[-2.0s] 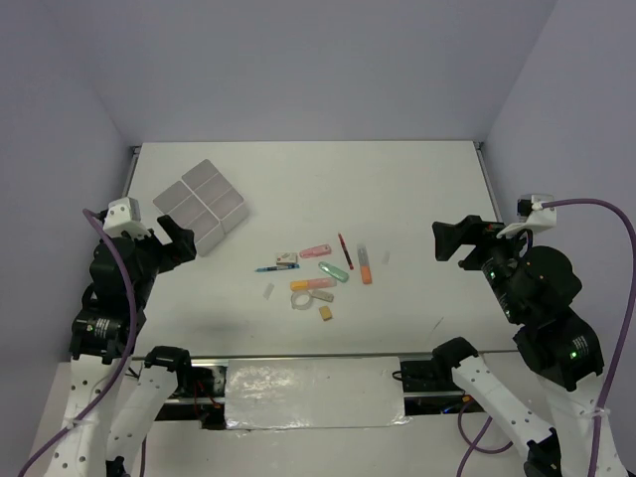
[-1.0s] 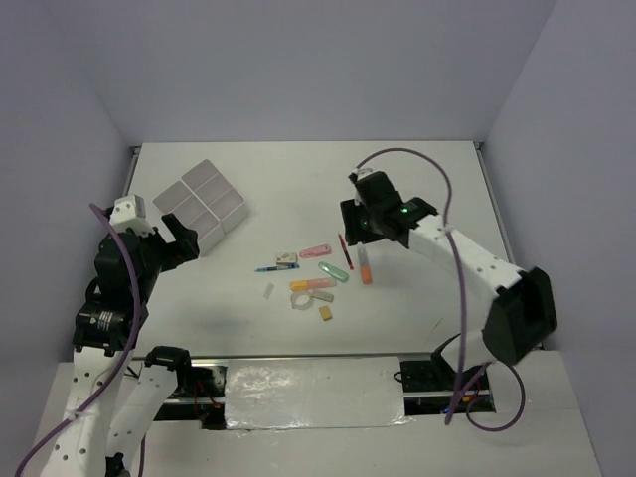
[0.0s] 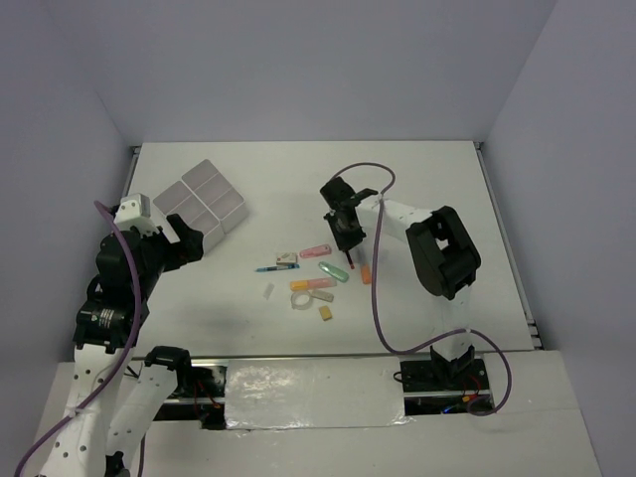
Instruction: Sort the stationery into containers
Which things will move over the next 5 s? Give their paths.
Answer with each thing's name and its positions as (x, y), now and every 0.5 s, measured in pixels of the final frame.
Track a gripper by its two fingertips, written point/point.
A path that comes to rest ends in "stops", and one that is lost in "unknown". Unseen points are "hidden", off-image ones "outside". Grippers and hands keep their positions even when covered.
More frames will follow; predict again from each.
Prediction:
red pen: (346, 251) (346, 248) (360, 223) (374, 237) (376, 240) (376, 241) (376, 242) (358, 252) (304, 290) (293, 285) (283, 279)
clear pen cap: (268, 291) (268, 291) (268, 291) (268, 291) (268, 291) (268, 291) (268, 291) (267, 282) (267, 239) stops
robot's left gripper: (167, 240)/(201, 232) (168, 240)/(201, 232) (227, 265)/(256, 260) (246, 284)/(268, 286) (254, 281)/(275, 285) (260, 286)/(278, 290) (267, 288)/(271, 289) (269, 271)/(273, 271) (266, 234)/(268, 233) stops
robot's right gripper: (343, 250)/(349, 248) (344, 244)/(344, 244) (361, 226)/(361, 226) (374, 235)/(374, 235) (375, 237)/(375, 237) (375, 239)/(375, 239) (376, 239)/(376, 239) (361, 250)/(361, 250) (300, 287)/(300, 287) (281, 286)/(281, 286) (280, 277)/(280, 277)

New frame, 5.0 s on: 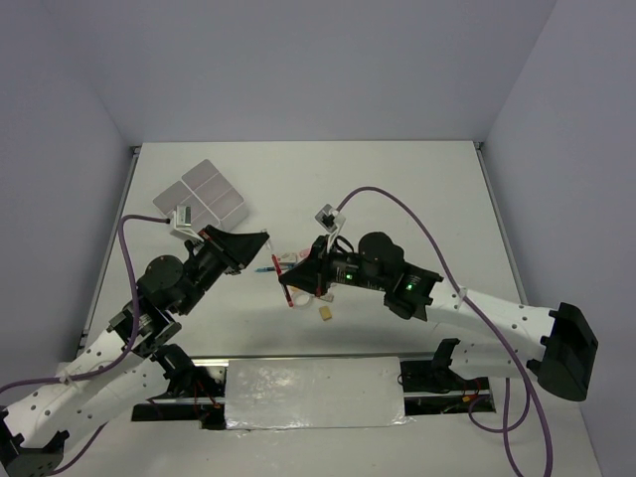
robot's left gripper: (265, 234)/(267, 233) (265, 234)/(267, 234) (265, 235)/(267, 234) (267, 235)/(269, 235) (268, 237)/(270, 237) (273, 239)/(275, 239) (270, 239)/(272, 240) (273, 237)/(275, 238) (276, 236)/(278, 237) (272, 237)/(274, 238) (279, 235)/(281, 235)
robot's right gripper: (280, 277)/(280, 277) (280, 276)/(280, 276) (279, 274)/(279, 274) (277, 271)/(277, 271) (277, 271)/(277, 271) (282, 270)/(282, 270) (281, 268)/(281, 268) (281, 266)/(281, 266) (282, 265)/(282, 265) (281, 266)/(281, 266) (285, 263)/(285, 263)

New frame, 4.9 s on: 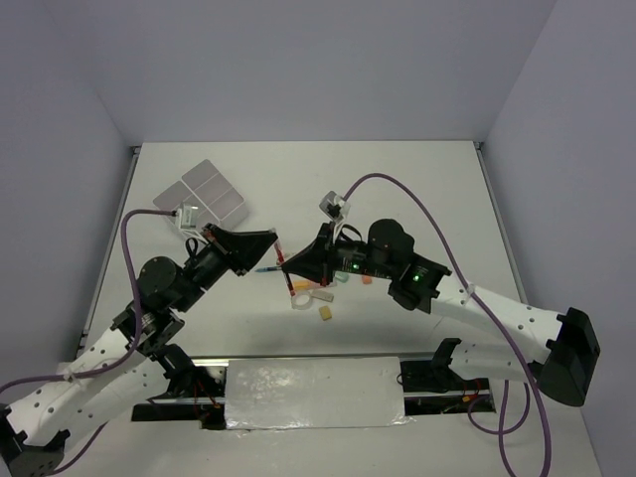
red pen: (284, 267) (290, 265) (290, 266) (288, 259) (286, 252) (285, 249) (284, 251) (282, 256) (259, 240) (226, 218) hidden
clear pen cap: (275, 238) (279, 238) (279, 237) (278, 231) (276, 225) (276, 222) (275, 224) (272, 229) (272, 229) hidden hidden
robot's left gripper: (276, 235)/(278, 236) (279, 235)/(281, 235) (280, 235)/(282, 235) (280, 235)/(282, 235) (268, 238)/(288, 242) (276, 233)/(290, 244) (282, 236)/(293, 245) (279, 236)/(286, 241) (279, 234)/(280, 234) (167, 191)/(168, 191) (139, 173)/(140, 172)
robot's right gripper: (283, 264)/(283, 264) (289, 261)/(289, 261) (289, 262)/(289, 262) (289, 260)/(289, 260) (286, 250)/(286, 250) (285, 247)/(285, 247) (283, 249)/(283, 249) (282, 254)/(282, 254) (281, 266)/(287, 239) (316, 260)/(329, 234) (316, 275)/(328, 248)

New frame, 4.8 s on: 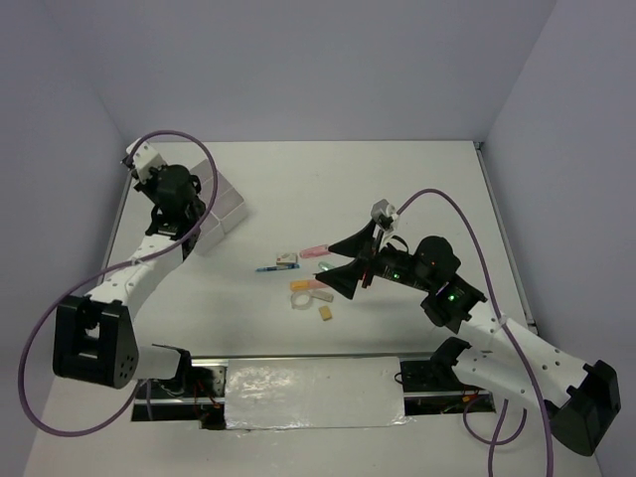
robot's left gripper: (143, 173)/(144, 172) (146, 175)/(146, 174) (154, 185)/(154, 184) (145, 197)/(165, 177) (165, 172)/(194, 151) (201, 258)/(227, 240) (236, 275)/(251, 251) (261, 269)/(271, 251) (263, 275)/(270, 259) (264, 277)/(271, 264) (268, 276)/(272, 269)
robot's right gripper: (316, 273)/(329, 247) (317, 280)/(327, 252) (317, 284)/(325, 255) (317, 284)/(325, 254) (315, 277)/(330, 253) (325, 256)/(349, 238) (351, 239)/(382, 234) (353, 239)/(383, 233) (349, 244)/(378, 237) stops

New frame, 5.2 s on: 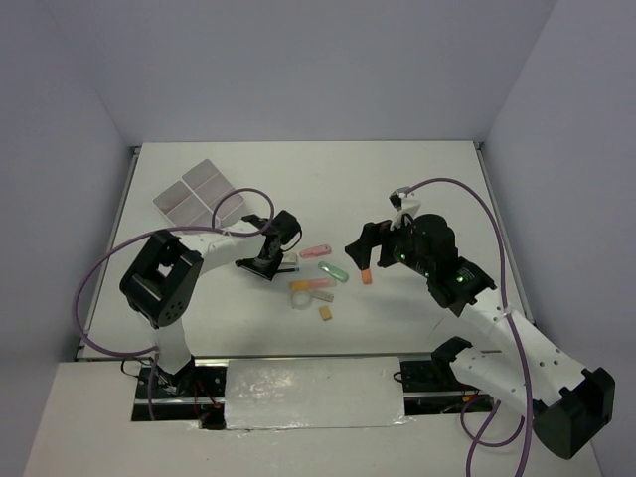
blue pen: (277, 271) (268, 278) (254, 243) (248, 264) (245, 280) (246, 288) (277, 288) (306, 284) (310, 283) stops
clear pen cap: hidden hidden (386, 257) (386, 257) (385, 257) (385, 257) (365, 224) (328, 226) (321, 234) (316, 238) (311, 241)
robot's left gripper: (268, 276)/(272, 269) (261, 277)/(261, 275) (246, 240)/(246, 239) (254, 241)/(255, 241) (250, 279)/(251, 279) (249, 282)/(249, 283) (277, 279)/(277, 280) (309, 277)/(309, 277) (312, 274)/(312, 275) stops
robot's right gripper: (347, 247)/(375, 238) (347, 247)/(375, 237) (360, 246)/(390, 246) (382, 254)/(404, 258) (381, 253)/(397, 256) (386, 255)/(386, 255) (371, 224)/(371, 224) (330, 224)/(330, 224) (323, 230)/(323, 230) (317, 236)/(317, 236) (314, 238)/(314, 238)

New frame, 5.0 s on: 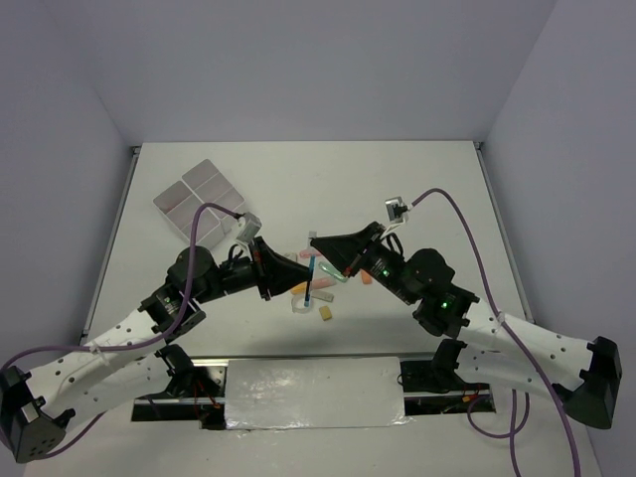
blue pen: (310, 280) (310, 279) (308, 280) (307, 275) (306, 273) (303, 275) (301, 277) (300, 278) (299, 278) (296, 280) (287, 251)
clear pen cap: (311, 241) (313, 241) (310, 243) (308, 244) (306, 244) (303, 247) (300, 249) (300, 251) (297, 253) (295, 255) (282, 227)
robot's left gripper: (311, 272)/(311, 273) (311, 271)/(311, 272) (309, 270)/(309, 271) (307, 267)/(308, 267) (307, 264)/(307, 265) (304, 266)/(304, 267) (301, 268)/(301, 269) (300, 270)/(300, 270) (299, 270)/(299, 271) (296, 271)/(297, 272) (291, 244)/(291, 245)
robot's right gripper: (314, 238)/(314, 238) (314, 238)/(314, 238) (311, 241)/(311, 241) (309, 241)/(309, 241) (307, 241)/(307, 241) (302, 245)/(302, 245) (301, 248)/(301, 248) (301, 251)/(301, 251) (298, 253)/(298, 253) (296, 255)/(296, 255) (289, 284)/(306, 266)

